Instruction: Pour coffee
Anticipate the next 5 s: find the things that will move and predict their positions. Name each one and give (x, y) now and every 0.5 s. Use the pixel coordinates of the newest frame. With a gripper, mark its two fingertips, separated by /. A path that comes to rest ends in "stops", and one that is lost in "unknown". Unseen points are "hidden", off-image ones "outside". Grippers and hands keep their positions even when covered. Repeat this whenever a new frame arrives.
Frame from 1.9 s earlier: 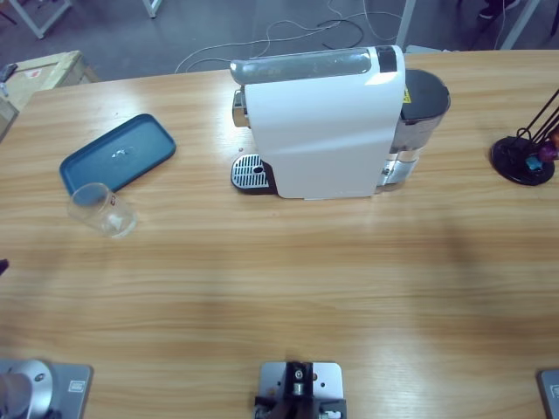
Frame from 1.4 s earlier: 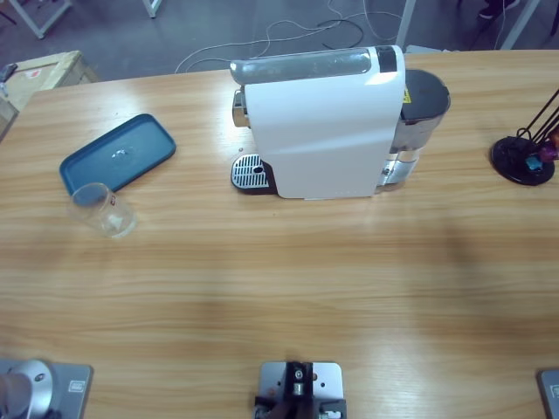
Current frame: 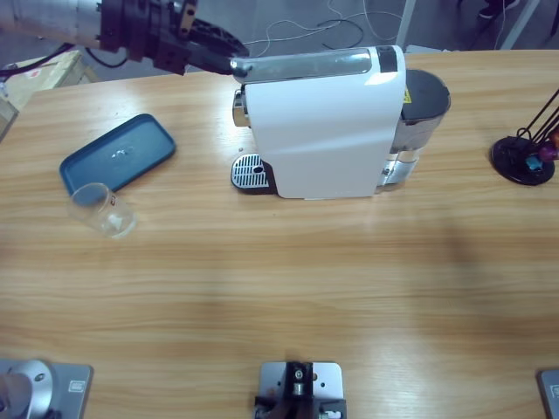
silver coffee machine lid: (301, 65) (338, 44) (366, 28) stops
blue coffee capsule: hidden hidden hidden hidden hidden hidden hidden hidden hidden (263, 21) (259, 43)
left gripper: (248, 53)/(245, 72) (205, 52)/(202, 64) (143, 84)/(157, 106) (78, 161)/(129, 208) (80, 165)/(129, 211) (81, 170)/(130, 215) (77, 174)/(126, 217) (71, 180)/(118, 224) (65, 179)/(111, 224) (67, 181)/(113, 228) (68, 181)/(113, 228)
right gripper: outside outside outside outside outside outside outside outside outside (266, 16)/(271, 43) (261, 34)/(267, 59)

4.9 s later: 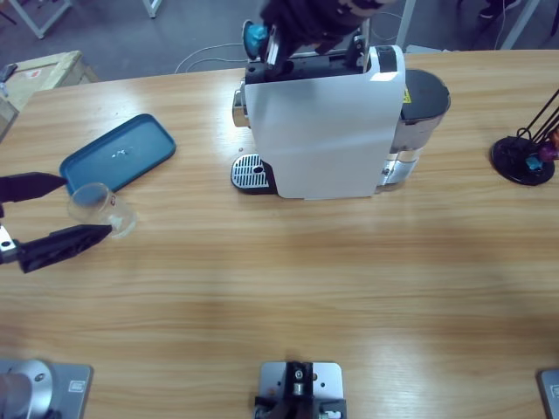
silver coffee machine lid: (366, 28) (366, 28) (366, 28) (366, 28) (366, 28) (352, 27) (321, 33) (298, 56) (299, 59) (299, 63) (301, 65)
blue coffee capsule: (256, 39) (271, 58) hidden hidden hidden hidden hidden hidden hidden hidden hidden
left gripper: (67, 181)/(113, 228) (70, 183)/(114, 231) (71, 185)/(115, 233) (68, 182)/(111, 230) (63, 176)/(105, 224) (59, 172)/(101, 218) (59, 176)/(101, 222) (61, 182)/(101, 229) stops
right gripper: (257, 31)/(264, 56) (275, 49)/(278, 72) (279, 50)/(274, 73) (334, 42)/(373, 80) (374, 37)/(448, 85) outside outside (271, 42)/(275, 58) (272, 46)/(277, 62) (274, 51)/(279, 66) (278, 57)/(282, 72)

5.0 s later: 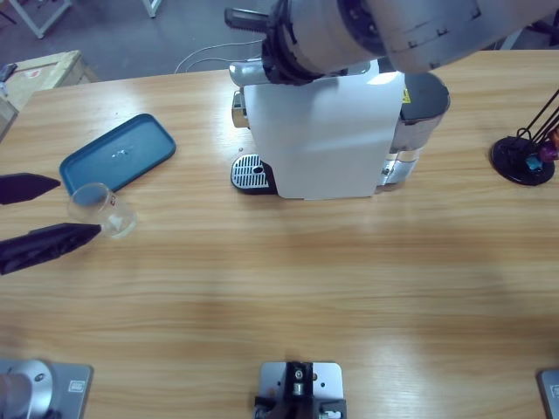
clear glass cup: (102, 210) (102, 210) (102, 210) (105, 209) (103, 208) (126, 190) (180, 157) (233, 149) (241, 154) stops
left gripper: (61, 182)/(101, 228) (17, 178)/(69, 184) (65, 188)/(109, 199) (88, 190)/(126, 206) (93, 189)/(126, 203) (119, 169)/(148, 193) (177, 132)/(199, 174) (232, 126)/(247, 164) (234, 127)/(250, 166) (188, 131)/(211, 168) (121, 163)/(153, 193)
right gripper: (278, 57)/(282, 72) (422, 120)/(486, 87) (443, 214)/(502, 176) (448, 233)/(506, 196) (448, 235)/(507, 197) (469, 230)/(525, 192) (509, 214)/(557, 179) (521, 212)/(557, 177) (521, 211)/(557, 176) (521, 208)/(557, 173) outside

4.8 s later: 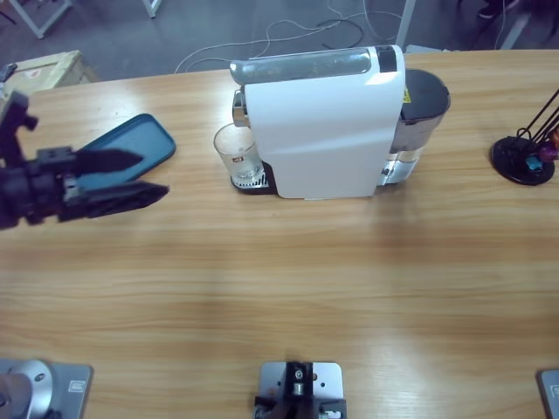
left gripper: (143, 158)/(169, 189) (88, 171)/(129, 197) (107, 147)/(147, 175) (109, 142)/(150, 170) (111, 142)/(152, 169) (112, 141)/(153, 167) (113, 140)/(154, 167) (114, 140)/(155, 167) (115, 140)/(156, 167) stops
right gripper: outside outside (378, 36)/(384, 31) (376, 49)/(383, 44) (384, 40)/(390, 35) (391, 31)/(397, 26) (391, 30)/(397, 26) (388, 36)/(394, 31) (385, 42)/(391, 37) (381, 46)/(387, 42) (381, 44)/(403, 35)

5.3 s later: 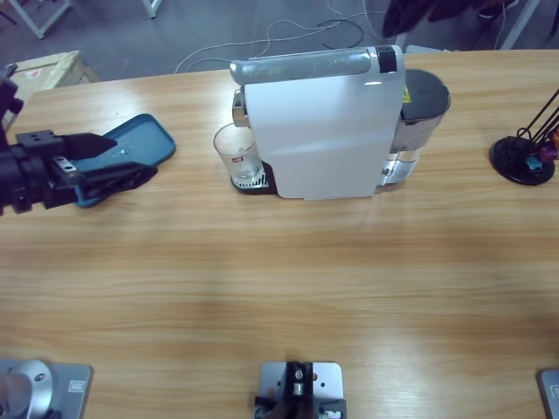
left gripper: (118, 143)/(158, 170) (118, 143)/(158, 170) (117, 145)/(157, 173) (114, 147)/(154, 177) (105, 145)/(144, 178) (120, 167)/(153, 203) (120, 164)/(154, 201) (121, 163)/(155, 201) (123, 163)/(156, 202) (111, 140)/(149, 170) (184, 133)/(218, 174)
right gripper: (384, 38)/(431, 20) (371, 59)/(443, 33) (370, 48)/(444, 23) (385, 45)/(457, 17) (423, 86)/(480, 47) (436, 161)/(496, 118) (448, 181)/(506, 136) (453, 187)/(510, 141) (453, 183)/(511, 137) (450, 174)/(507, 128) (449, 177)/(507, 132)

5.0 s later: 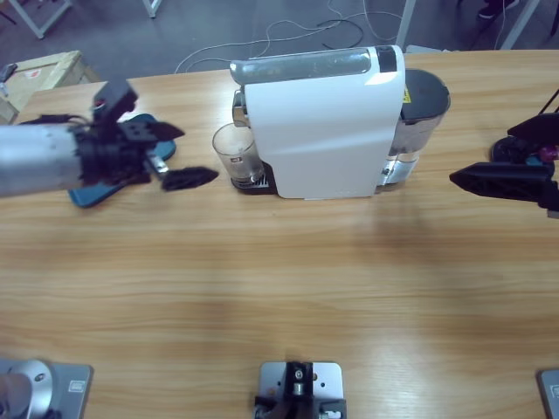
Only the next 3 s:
clear glass cup: (239, 155) (239, 155) (239, 155) (226, 154) (212, 153) (177, 151) (112, 147)
left gripper: (184, 133)/(218, 174) (211, 127)/(243, 162) (219, 135)/(251, 169) (208, 134)/(239, 162) (198, 133)/(228, 155) (166, 131)/(194, 146) (103, 130)/(127, 136)
right gripper: (449, 177)/(507, 132) (439, 188)/(495, 143) (435, 198)/(491, 155) (439, 198)/(494, 154) (442, 198)/(498, 153) (447, 198)/(503, 153) (455, 197)/(512, 152)

